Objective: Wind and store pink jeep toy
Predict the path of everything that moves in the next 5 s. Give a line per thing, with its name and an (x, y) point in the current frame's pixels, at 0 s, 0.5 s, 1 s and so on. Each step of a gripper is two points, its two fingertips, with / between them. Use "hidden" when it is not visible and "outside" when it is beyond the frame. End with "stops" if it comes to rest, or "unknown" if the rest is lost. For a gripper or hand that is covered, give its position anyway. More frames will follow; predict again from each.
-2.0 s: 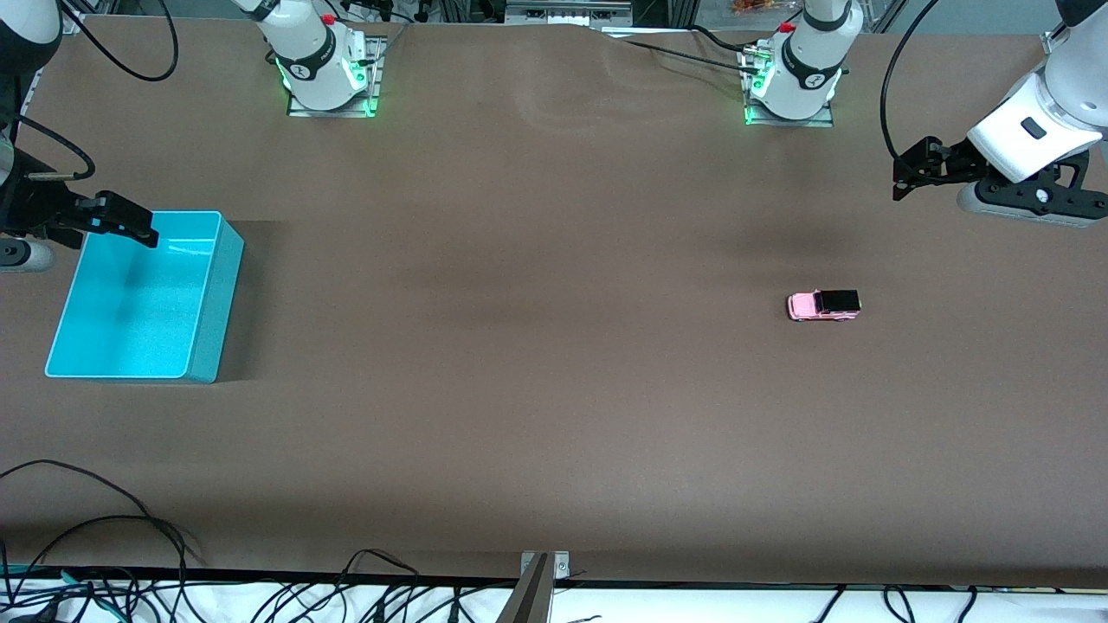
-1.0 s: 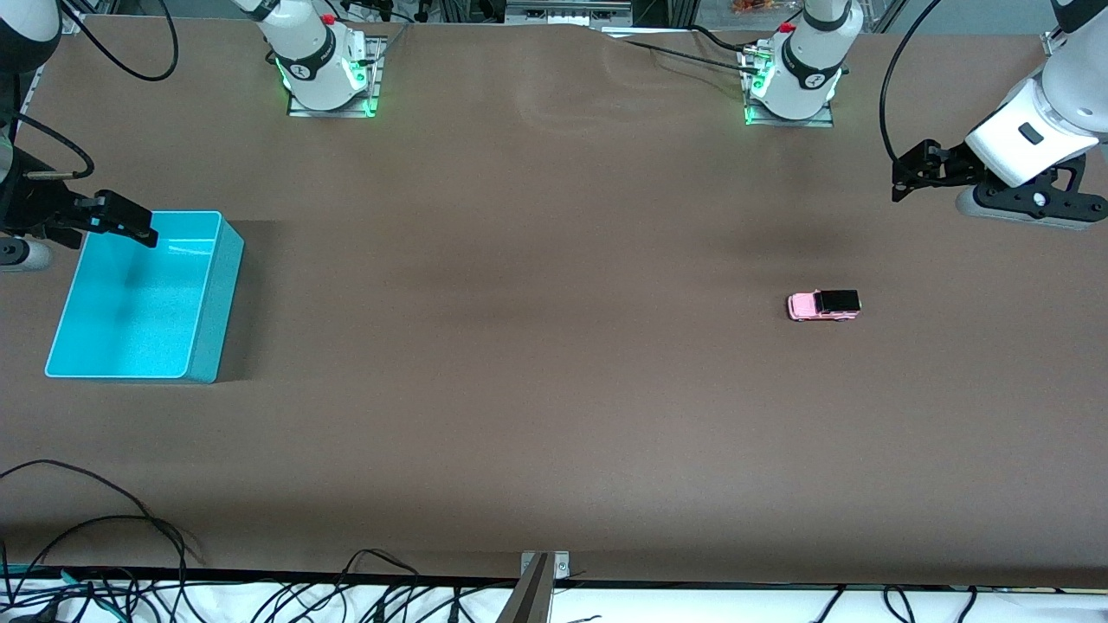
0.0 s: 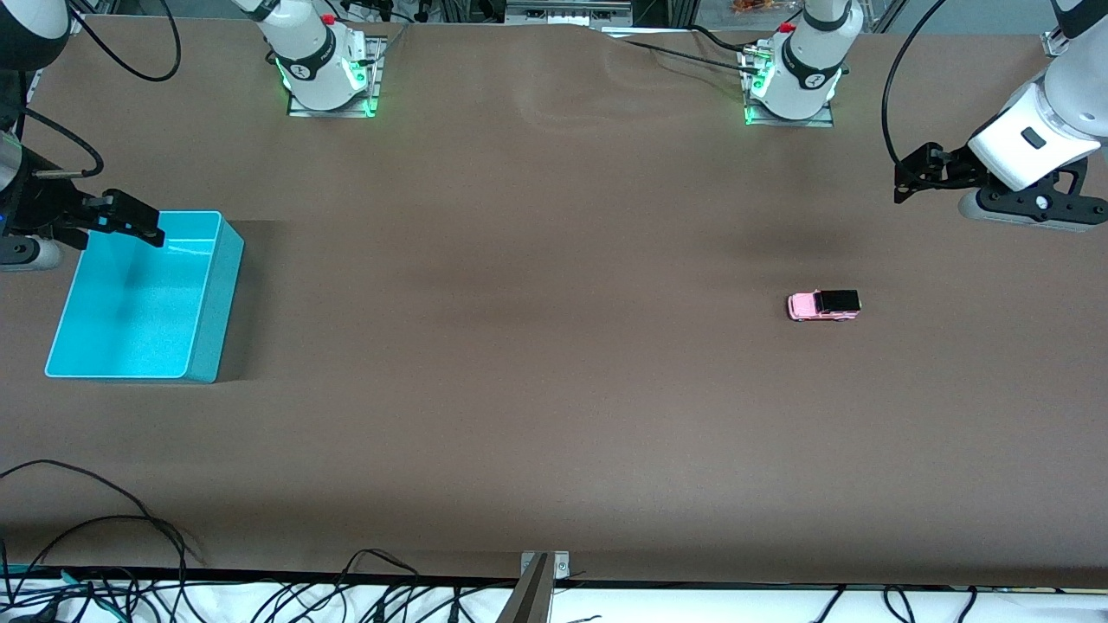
robot's left gripper: (900, 196)/(968, 205) (895, 194)/(962, 208) (892, 198)/(959, 213) (875, 216)/(933, 244) (856, 230)/(889, 275) (862, 257)/(881, 304) (849, 270)/(858, 316) (851, 276)/(856, 321) (837, 282)/(840, 325) (831, 288)/(834, 327) (829, 296)/(831, 319)

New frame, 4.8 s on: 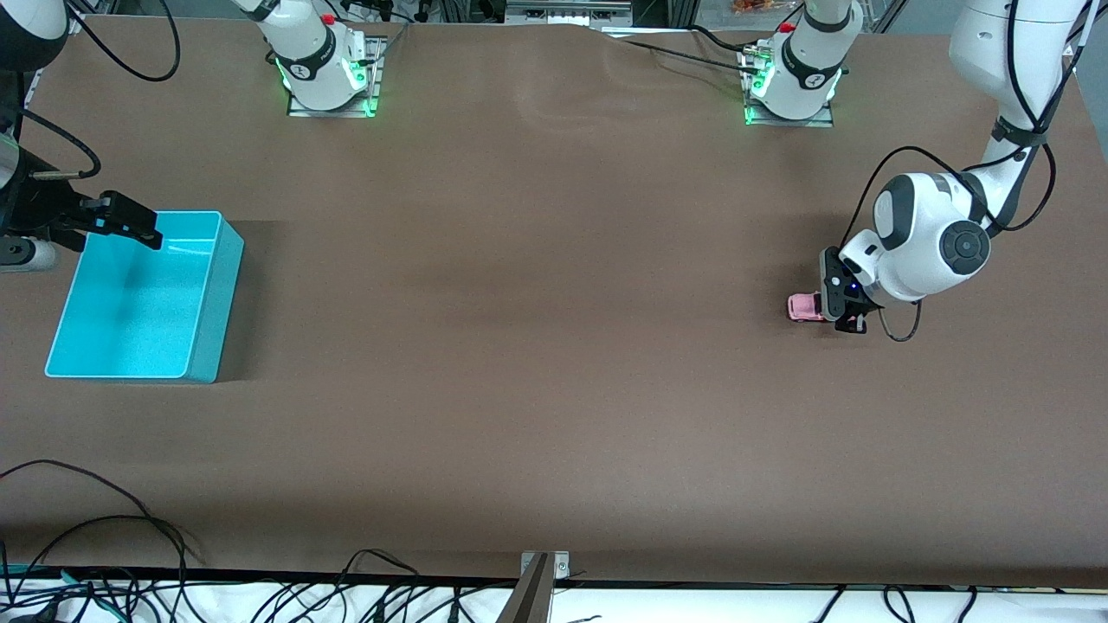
pink toy jeep: (824, 306) (824, 306) (843, 306) (892, 305) (923, 305) (942, 305) (935, 304) (914, 302) (826, 300) (685, 297) (505, 290)
robot's left gripper: (829, 296)/(831, 319) (829, 296)/(831, 319) (848, 296)/(850, 319) (896, 294)/(900, 317) (928, 294)/(932, 316) (949, 293)/(953, 316) (948, 287)/(952, 319) (974, 282)/(977, 326) (991, 279)/(1002, 326) (988, 287)/(1012, 337) (947, 276)/(977, 327)

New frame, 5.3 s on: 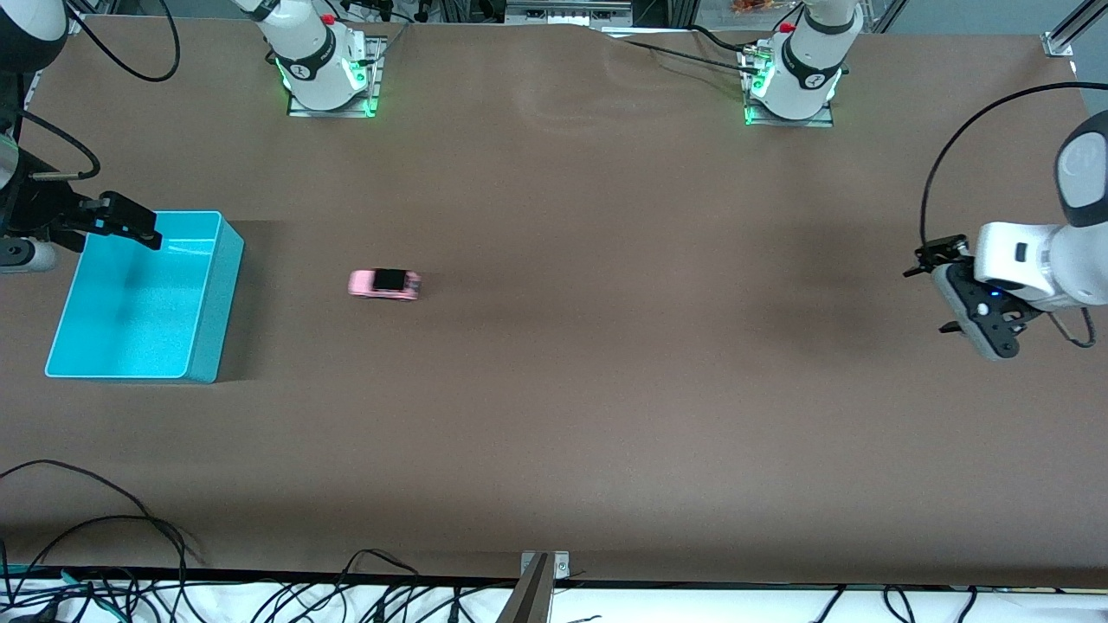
pink toy jeep: (384, 284) (268, 275) stops
robot's left gripper: (913, 274)/(947, 325) (854, 270)/(894, 316) (836, 274)/(888, 314) (927, 270)/(996, 293) (957, 258)/(1027, 276) (948, 242)/(1018, 259) (943, 243)/(1012, 260) (934, 244)/(1003, 260) (928, 244)/(997, 260) (922, 249)/(990, 259) (922, 259)/(988, 266)
robot's right gripper: (86, 250)/(155, 247) (86, 250)/(155, 247) (86, 250)/(155, 247) (86, 250)/(155, 247) (86, 250)/(154, 247) (95, 254)/(162, 252) (130, 268)/(192, 265) (186, 281)/(240, 278) (229, 268)/(276, 266) (247, 260)/(286, 277) (253, 246)/(274, 281)

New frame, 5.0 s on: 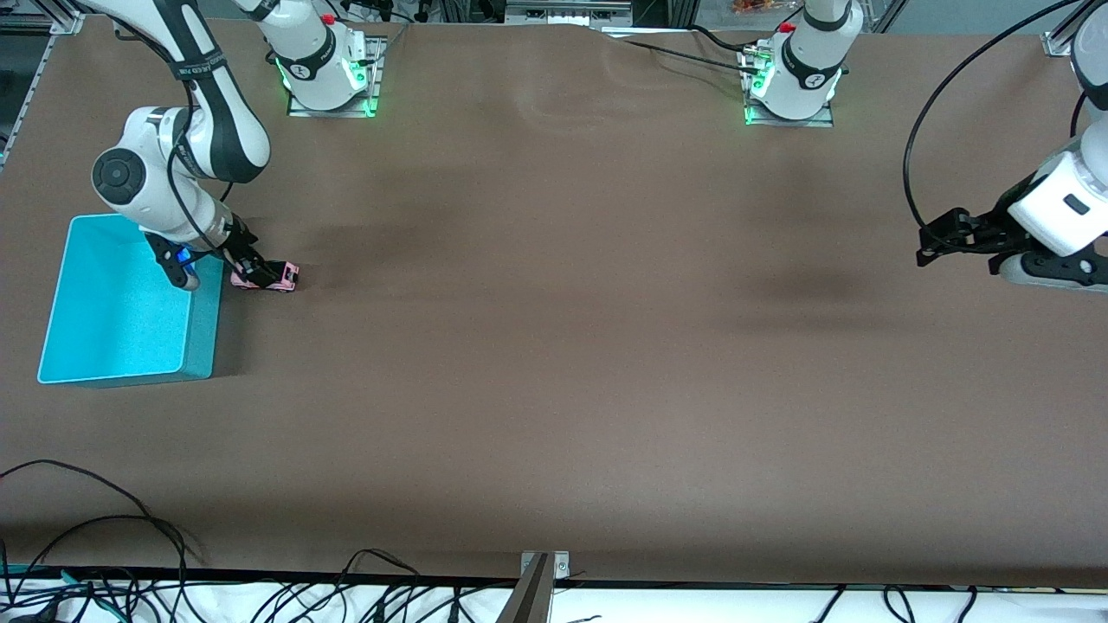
pink toy jeep: (265, 275) (265, 275) (265, 275) (264, 276) (259, 277) (249, 272) (205, 262) (152, 259) (138, 262) stops
robot's left gripper: (922, 259)/(988, 266) (955, 257)/(1022, 261) stops
robot's right gripper: (253, 246)/(274, 281) (254, 249)/(260, 287) (260, 256)/(265, 293) (264, 268)/(267, 291) (265, 273)/(269, 293) (253, 267)/(265, 285) (199, 257)/(222, 269) (116, 252)/(145, 258) (131, 258)/(158, 263) stops

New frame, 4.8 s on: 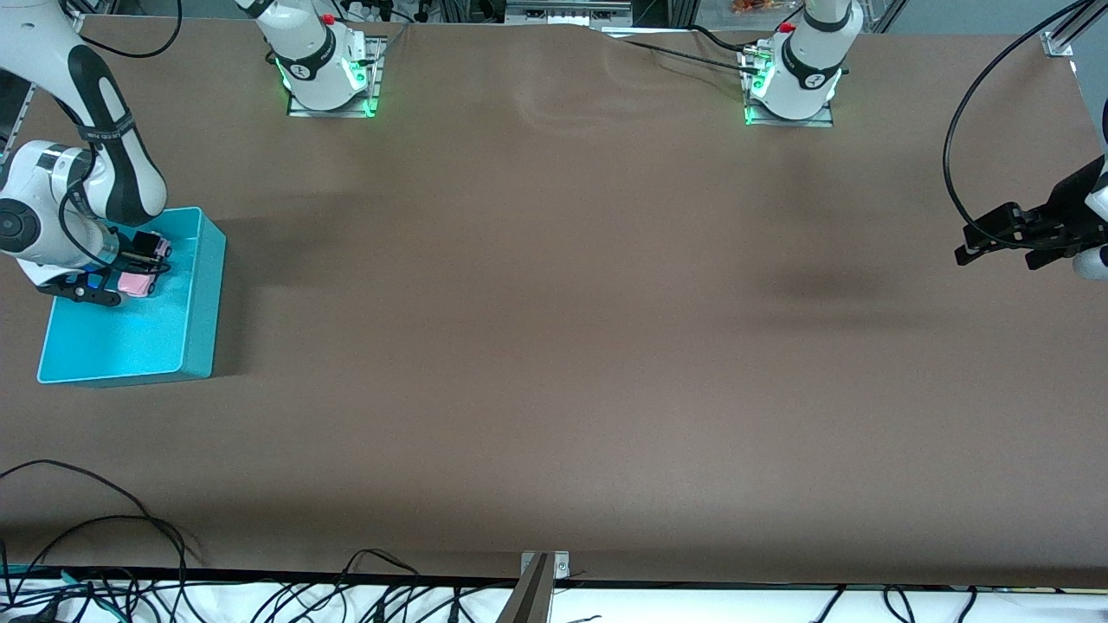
robot's right gripper: (134, 261)/(160, 267) (132, 261)/(168, 269) (115, 260)/(163, 270) (102, 251)/(154, 261) (97, 236)/(155, 249) (103, 218)/(156, 236) (122, 212)/(180, 224) (130, 218)/(191, 220) (131, 221)/(194, 219) stops

